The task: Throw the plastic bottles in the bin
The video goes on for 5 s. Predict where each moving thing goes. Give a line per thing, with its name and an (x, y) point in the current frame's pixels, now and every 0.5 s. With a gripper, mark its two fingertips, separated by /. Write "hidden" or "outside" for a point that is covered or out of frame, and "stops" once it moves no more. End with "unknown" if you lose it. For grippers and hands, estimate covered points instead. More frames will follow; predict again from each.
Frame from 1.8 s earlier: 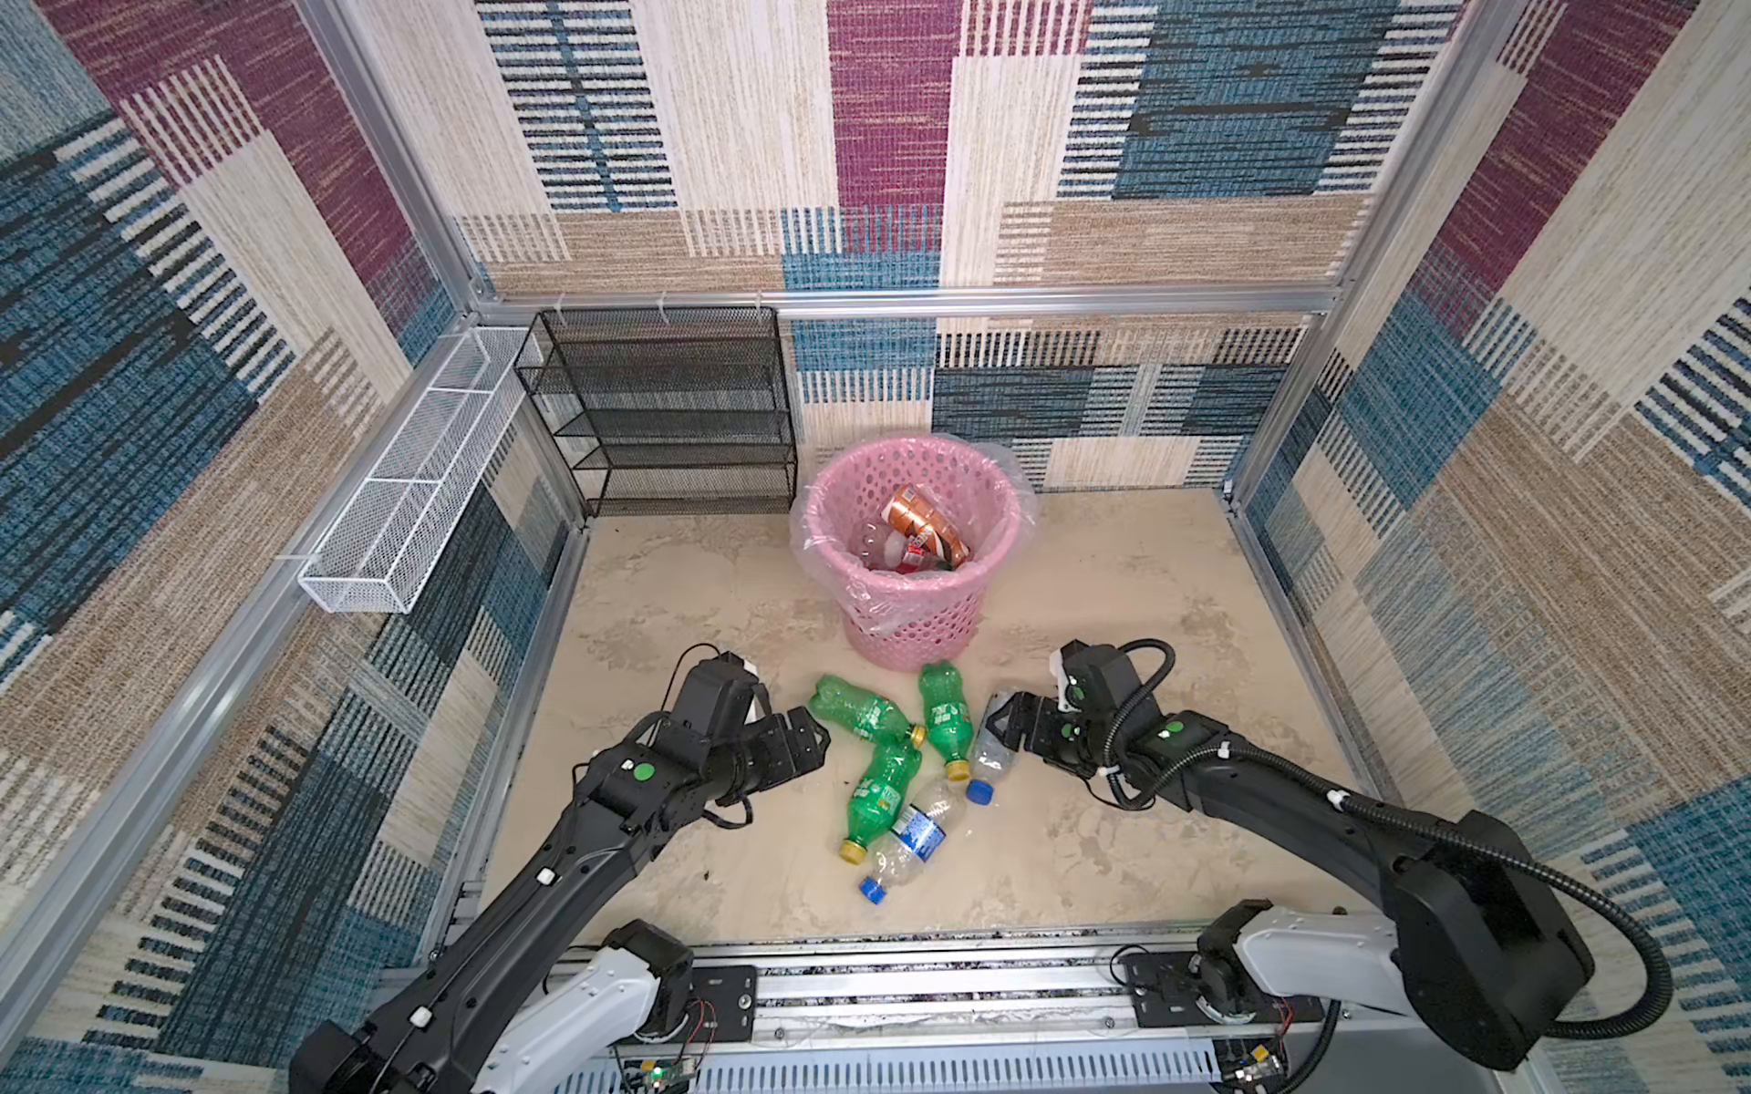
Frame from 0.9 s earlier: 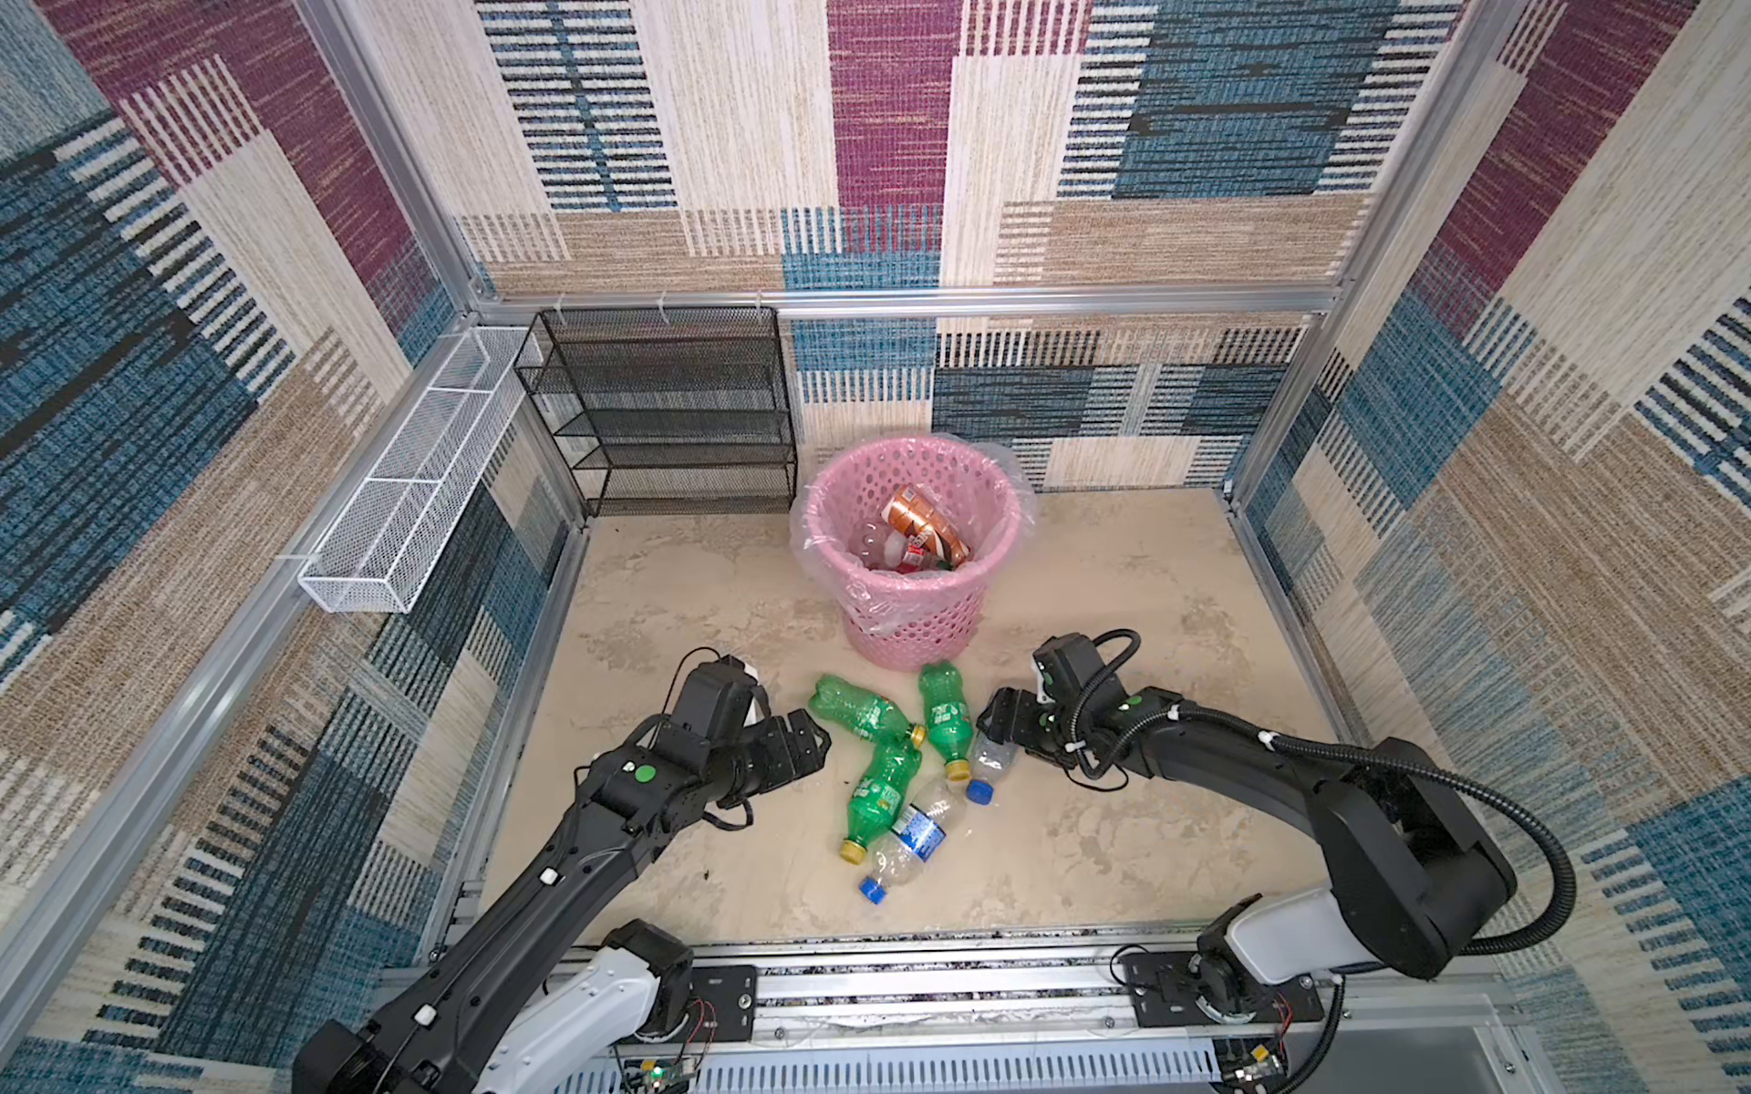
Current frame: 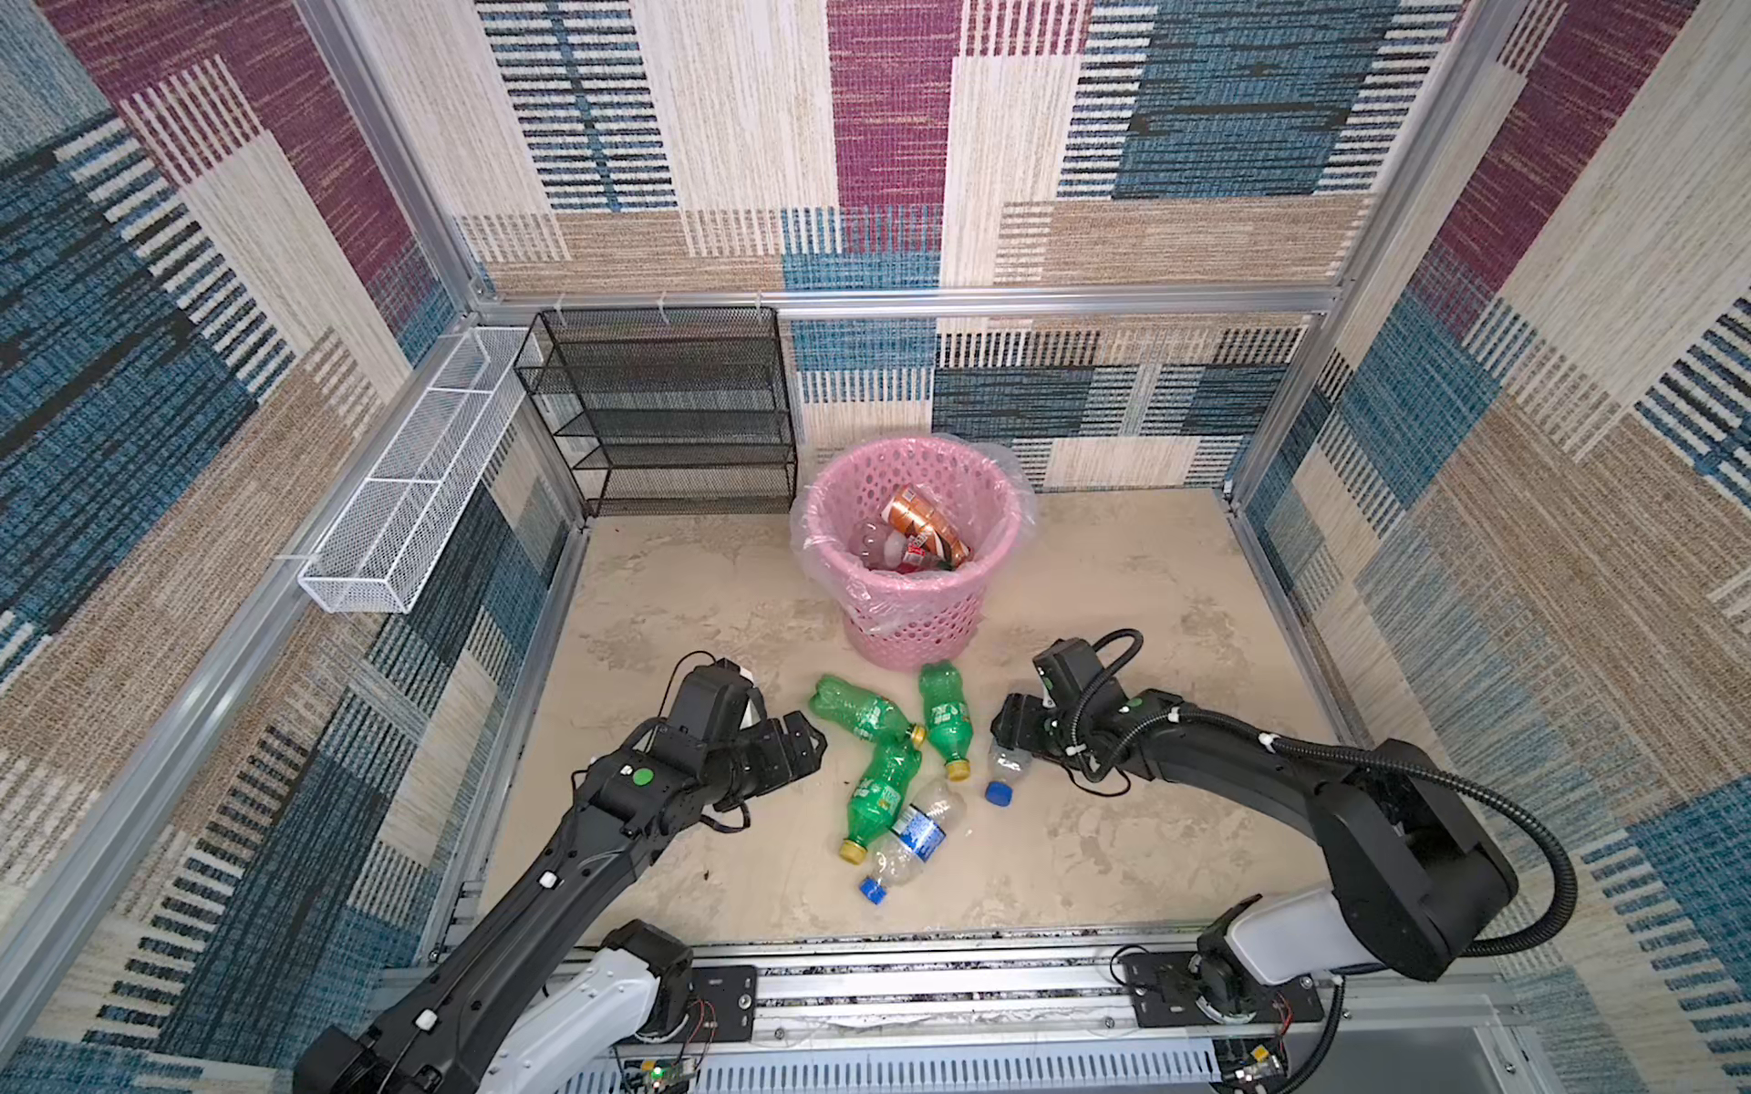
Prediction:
clear bottle with blue cap: (1015, 747) (1030, 752) (1045, 755) (1054, 757) (1049, 679) (926, 528) (878, 544) stops
left gripper: (826, 736)/(815, 758) (824, 736)/(813, 758) (823, 736)/(813, 758) (823, 736)/(813, 758) (830, 729)/(817, 751) (829, 702)/(816, 728) (821, 730)/(810, 752) (853, 769)/(839, 789) (879, 781)/(863, 800) (895, 784)/(878, 804) (902, 787)/(883, 806)
right gripper: (990, 725)/(1012, 741) (1009, 729)/(1029, 745) (1024, 732)/(1043, 749) (1032, 740)/(1052, 756) (1034, 662)/(1051, 690) (1008, 521)/(1032, 565) (1026, 686)/(1048, 719) (1017, 728)/(1043, 756) stops

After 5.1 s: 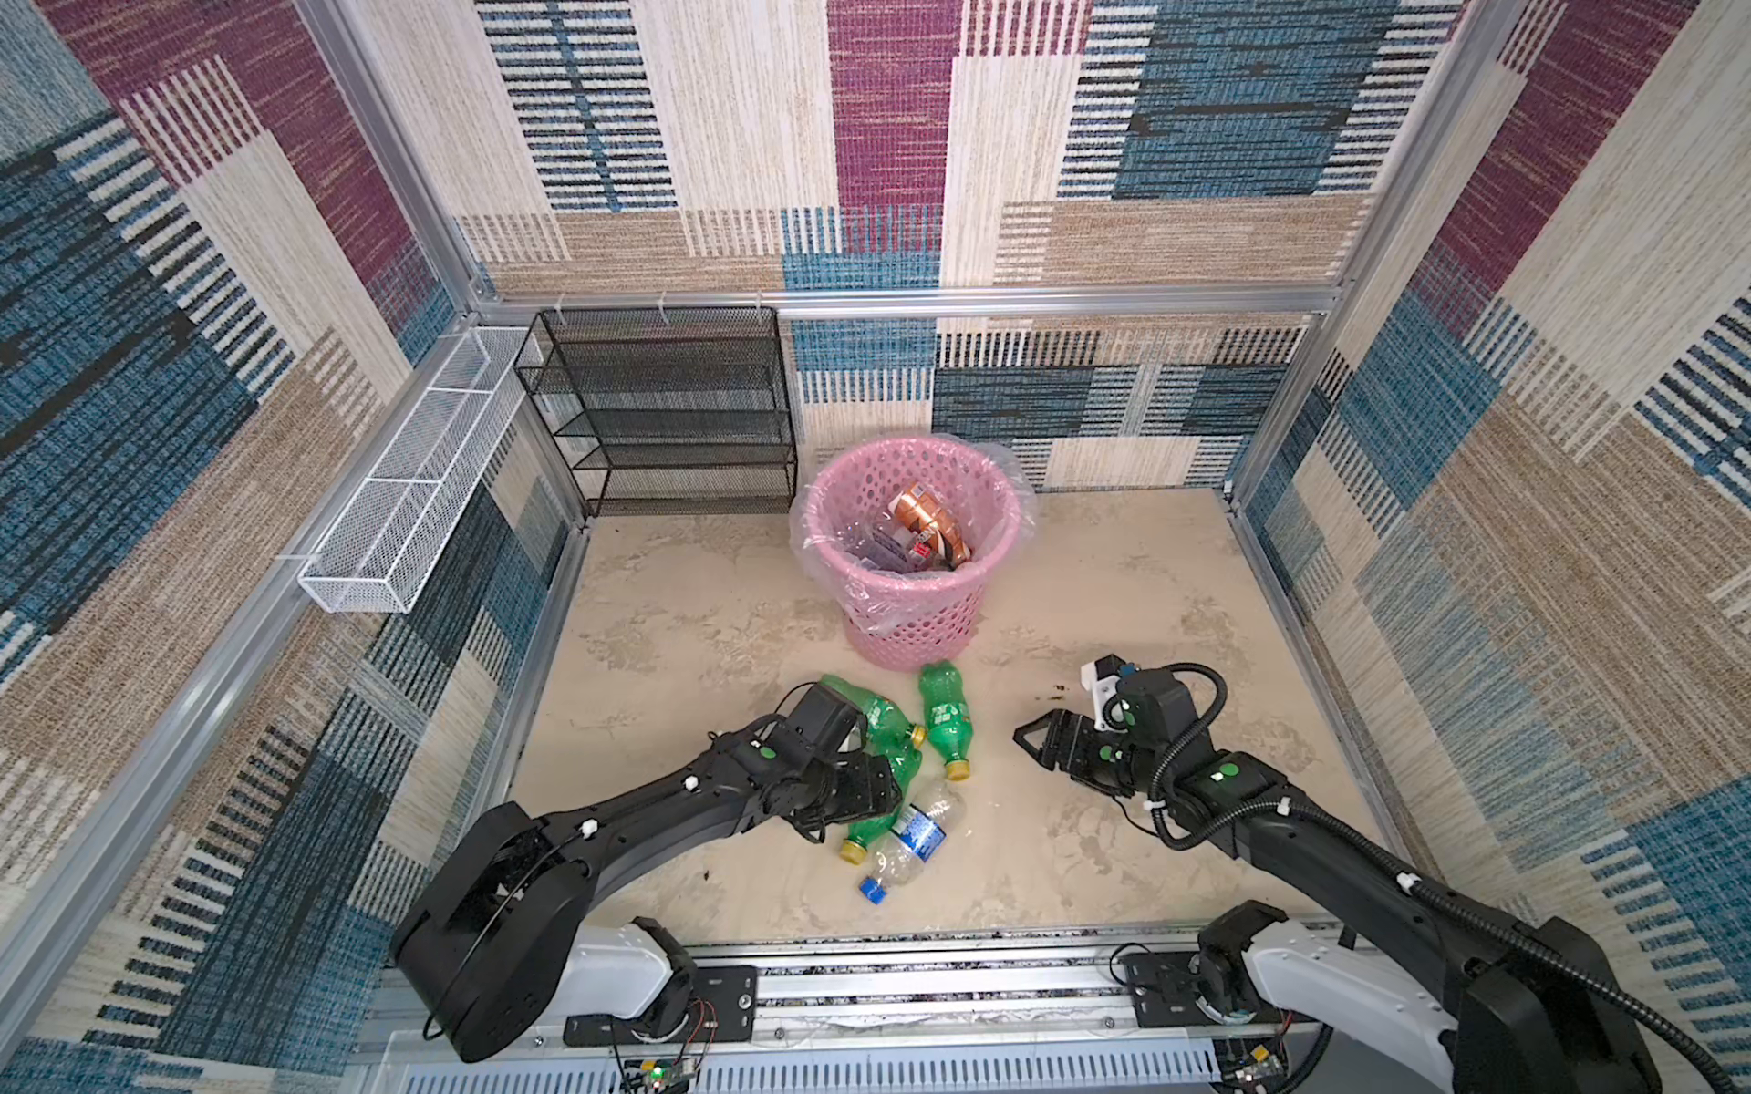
green bottle with yellow cap: (881, 793) (883, 789) (877, 792) (871, 795) (867, 798) (845, 807) (885, 561) (947, 525) (949, 541) stops
left gripper: (903, 788)/(884, 807) (901, 790)/(884, 807) (891, 793)/(875, 809) (891, 797)/(873, 812) (887, 800)/(868, 814) (865, 810)/(848, 823) (885, 524)/(872, 560) (854, 484)/(837, 536) (833, 684)/(819, 713) (839, 731)/(826, 750) (841, 739)/(828, 758)
right gripper: (1012, 733)/(1040, 763) (1012, 733)/(1040, 763) (1010, 733)/(1038, 761) (1008, 733)/(1037, 760) (1007, 733)/(1037, 760) (1004, 733)/(1034, 763) (1000, 709)/(1032, 741) (1007, 714)/(1040, 747) (1007, 732)/(1037, 759) (986, 751)/(1019, 778) (973, 774)/(1006, 800)

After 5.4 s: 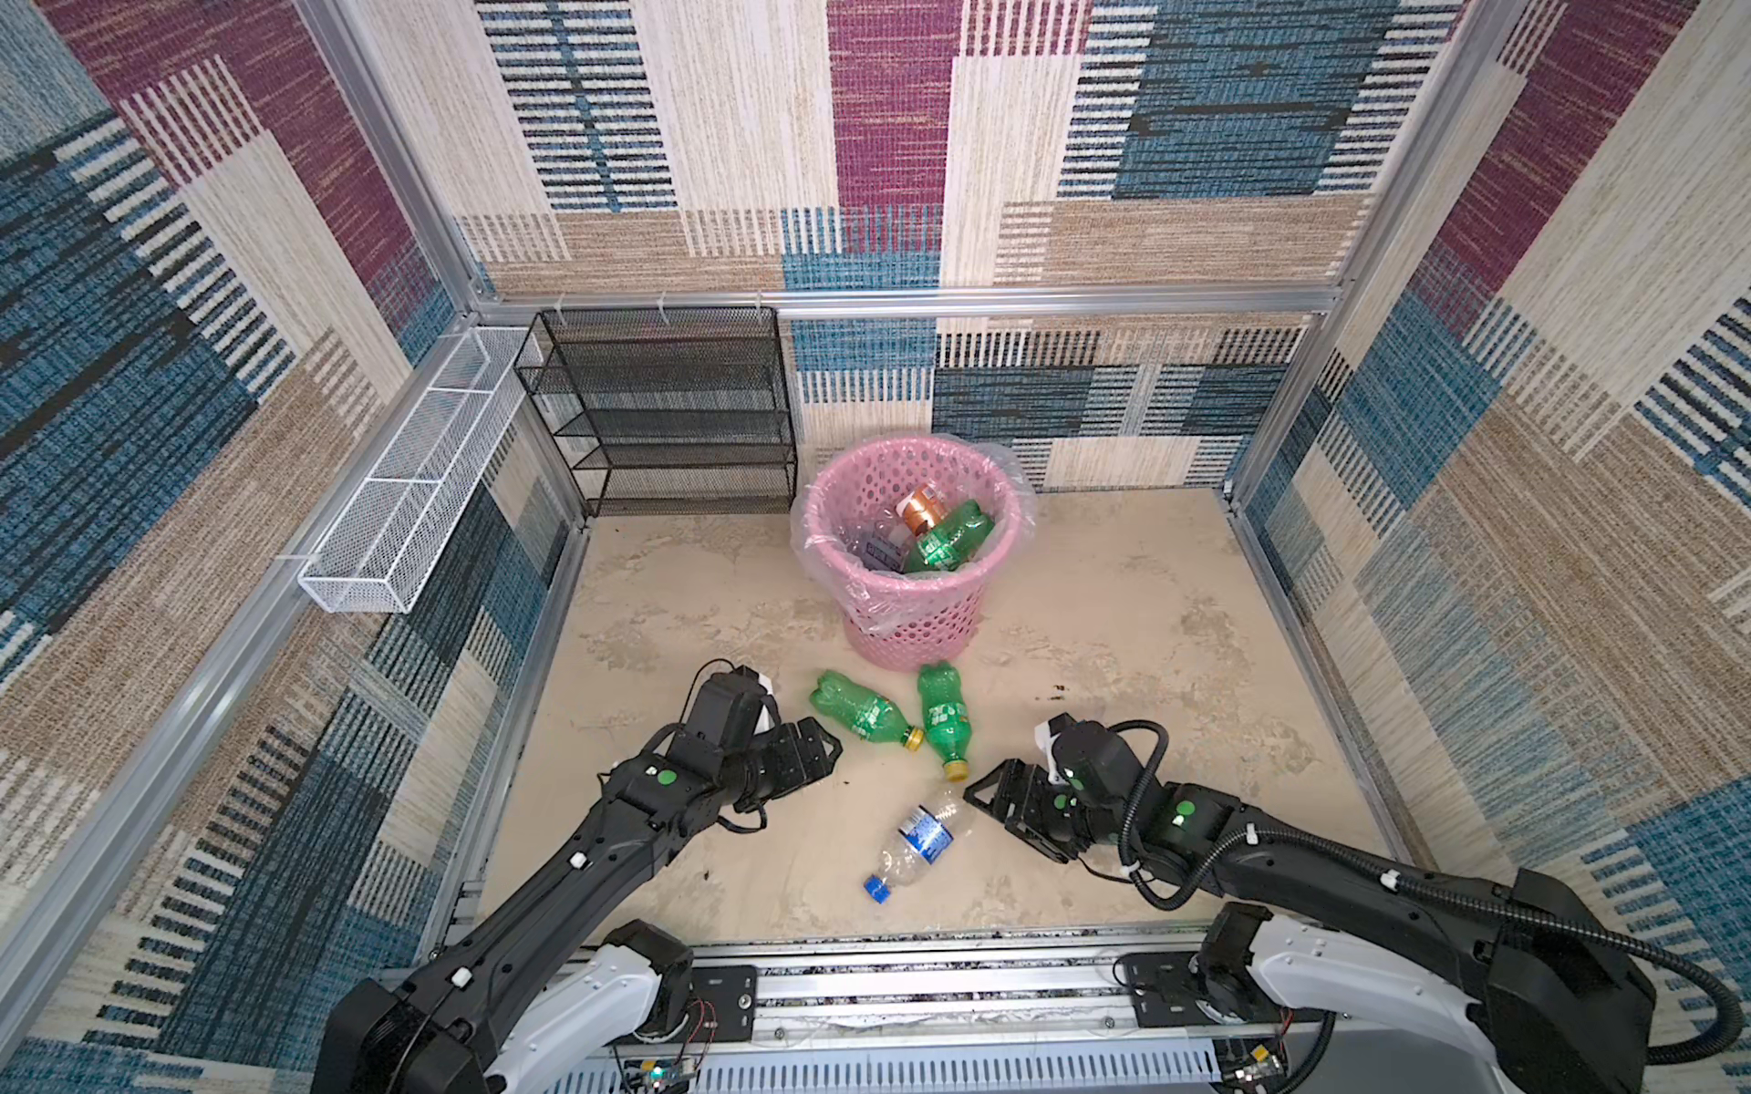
clear bottle with blue label: (922, 840) (922, 840) (922, 840) (920, 842) (921, 842) (927, 837) (960, 817) (995, 677) (975, 495) (906, 546) (895, 555)
right gripper: (963, 793)/(996, 818) (936, 810)/(968, 834) (919, 812)/(958, 834) (914, 814)/(952, 836) (911, 815)/(949, 837) (916, 808)/(953, 832) (949, 788)/(982, 814) (985, 654)/(1015, 693) (1002, 504)/(1032, 558) (1008, 647)/(1038, 689) (1002, 716)/(1034, 752)

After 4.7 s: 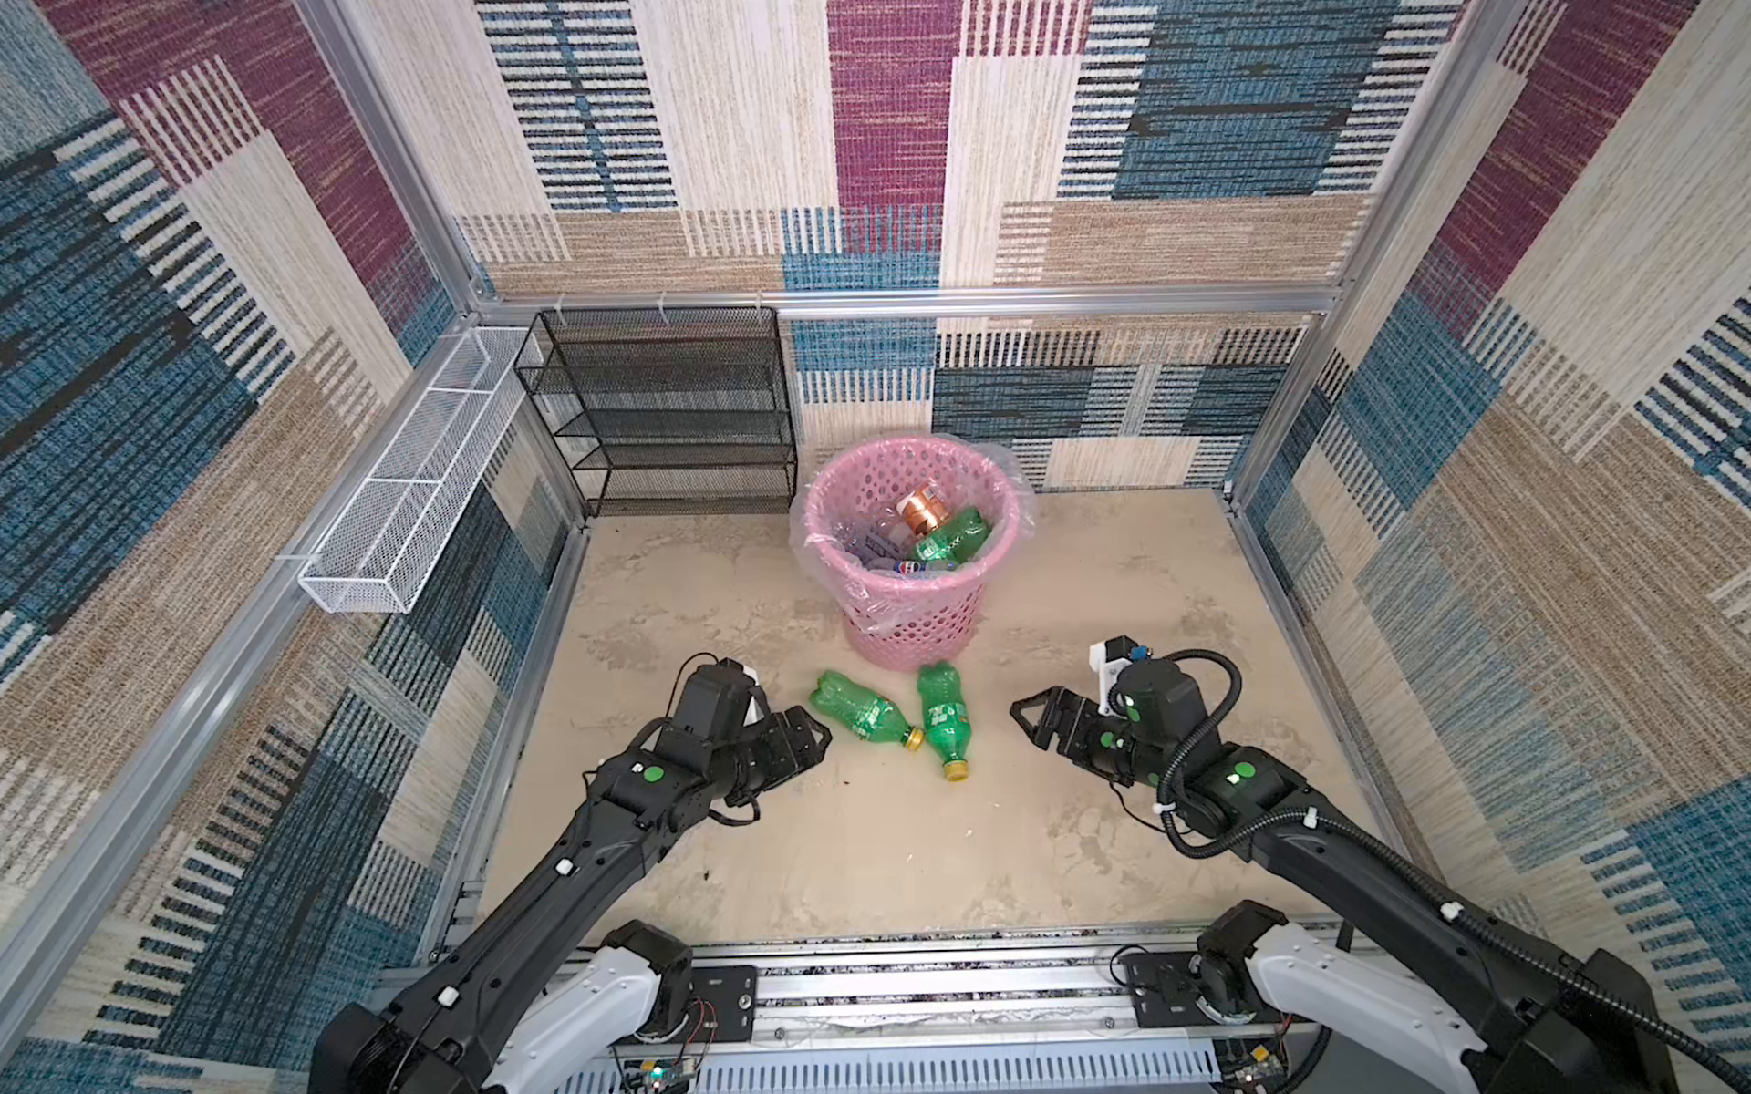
green bottle with yellow cap: (865, 708) (865, 708) (866, 708) (867, 709) (867, 711) (867, 711) (863, 717) (843, 738) (835, 736) stops
left gripper: (832, 730)/(818, 752) (841, 721)/(827, 741) (860, 714)/(842, 732) (869, 702)/(847, 725) (879, 700)/(855, 728) (884, 698)/(859, 728) (882, 706)/(854, 732) (863, 729)/(832, 749) (858, 734)/(824, 750) (860, 740)/(824, 754) (851, 746)/(814, 760)

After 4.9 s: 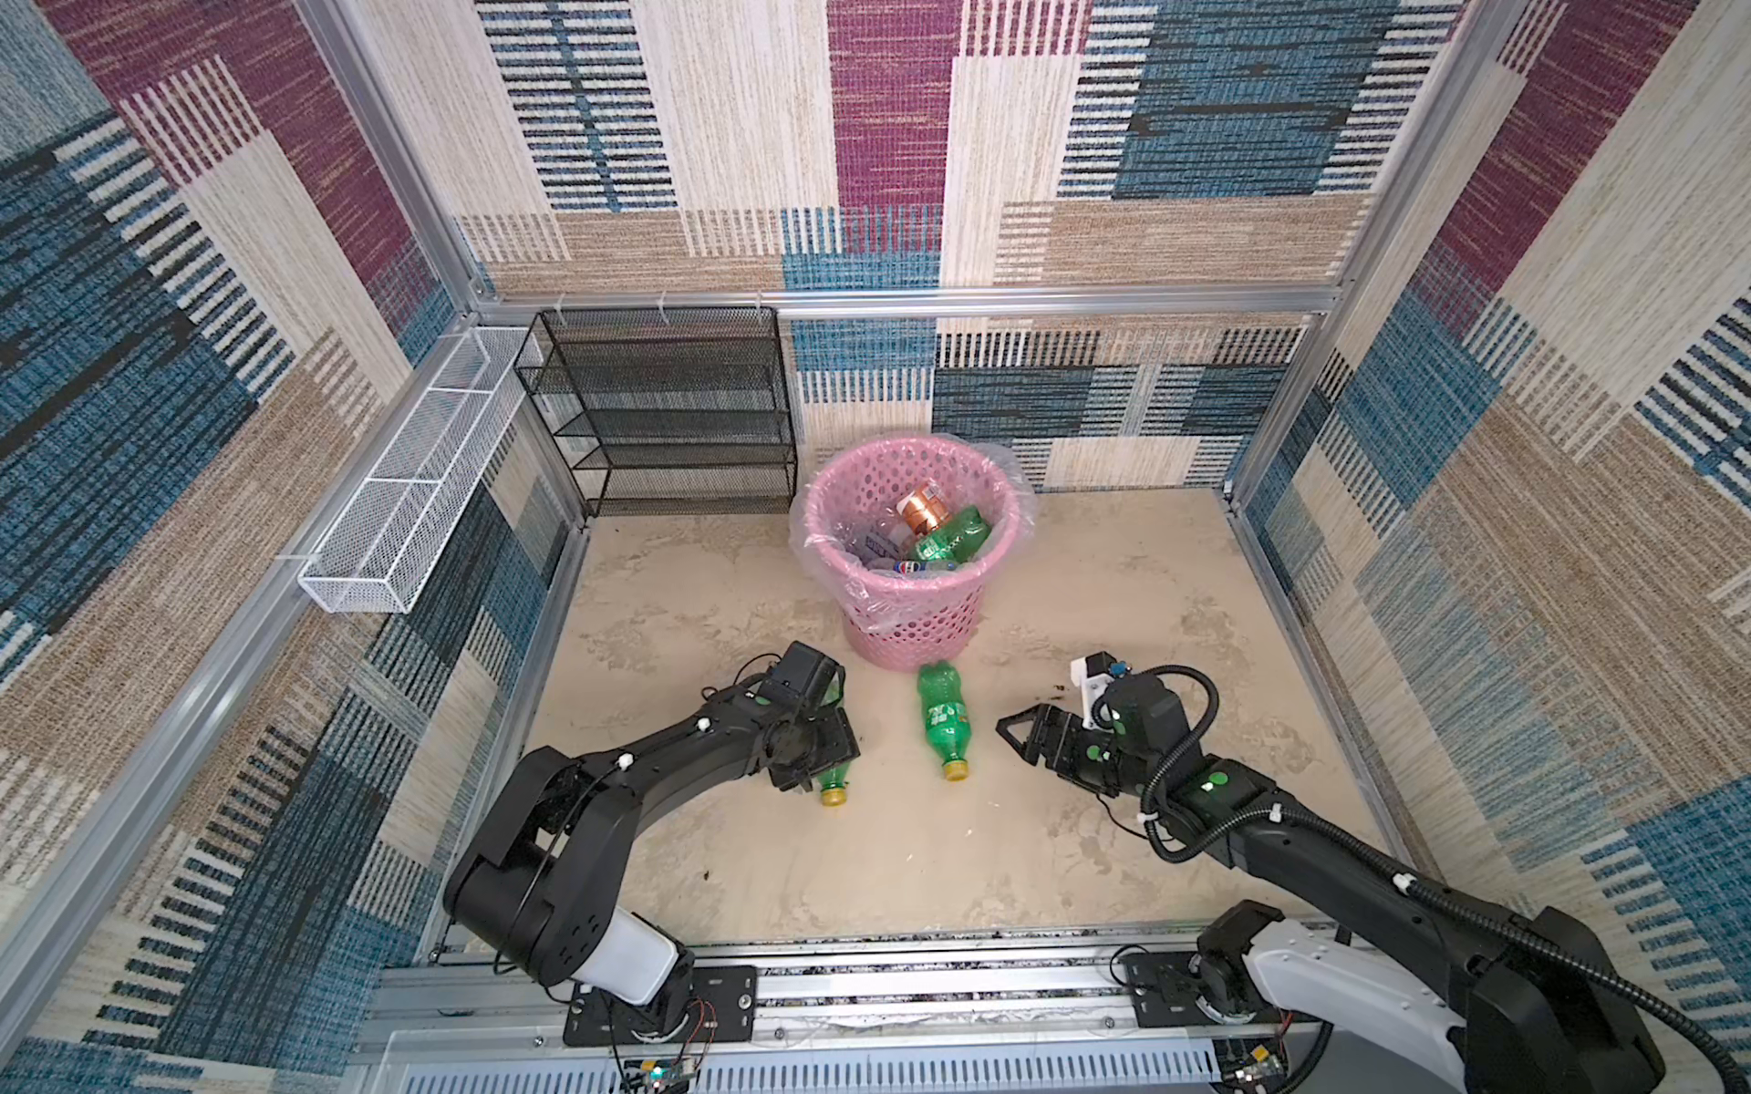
green bottle with yellow cap: (826, 741) (813, 749) (840, 581) (867, 413) (892, 509) stops
left gripper: (856, 744)/(818, 758) (837, 752)/(802, 766) (848, 569)/(823, 602) (859, 386)/(845, 438) (821, 615)/(807, 654) (823, 717)/(810, 741) (832, 728)/(818, 749) stops
right gripper: (996, 722)/(1032, 760) (996, 722)/(1032, 760) (994, 710)/(1030, 749) (993, 697)/(1029, 738) (1004, 719)/(1034, 758) (990, 719)/(1023, 755) (969, 713)/(999, 743) (955, 708)/(980, 736) (941, 708)/(966, 733) stops

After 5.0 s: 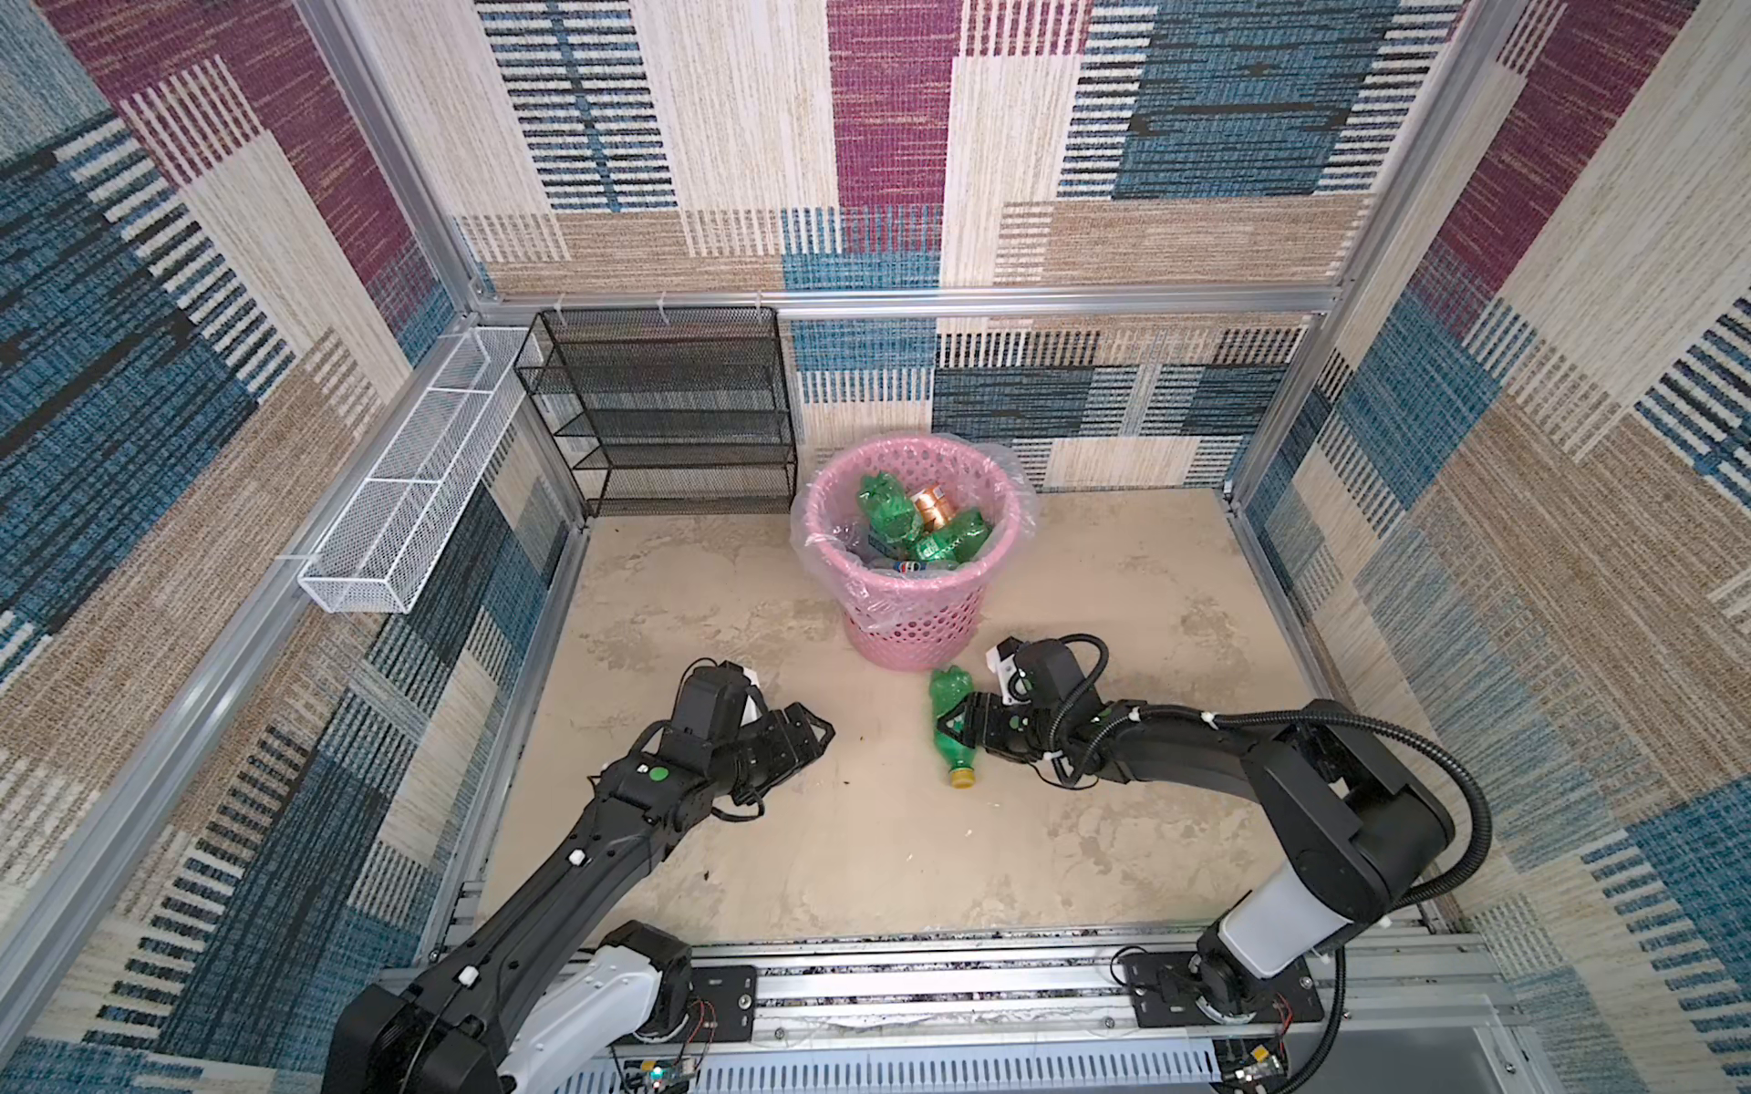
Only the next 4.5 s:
green bottle with yellow cap: (949, 542) (949, 542) (919, 501) (916, 525) stops
clear bottle with blue label: (895, 555) (895, 555) hidden (865, 536) stops
green bottle with yellow cap: (889, 511) (889, 511) (862, 484) (873, 484) stops
green bottle with yellow cap: (955, 722) (985, 744) (993, 539) (930, 503) (916, 481) stops
pink bin with plastic liner: (911, 550) (911, 550) (889, 531) stops
left gripper: (835, 728)/(821, 749) (835, 730)/(821, 752) (840, 706)/(823, 730) (835, 695)/(818, 722) (835, 697)/(818, 725) (788, 654)/(777, 681) (686, 653)/(734, 673) (607, 713)/(708, 686) (620, 683)/(719, 661) (621, 673)/(719, 651)
right gripper: (938, 719)/(963, 741) (968, 744)/(993, 766) (980, 542)/(1004, 588) (955, 449)/(980, 498) (938, 468)/(960, 511) (1067, 552)/(1078, 585) (1140, 622)/(1135, 662) (1151, 647)/(1141, 698) (1139, 633)/(1131, 690) (1120, 634)/(1120, 692)

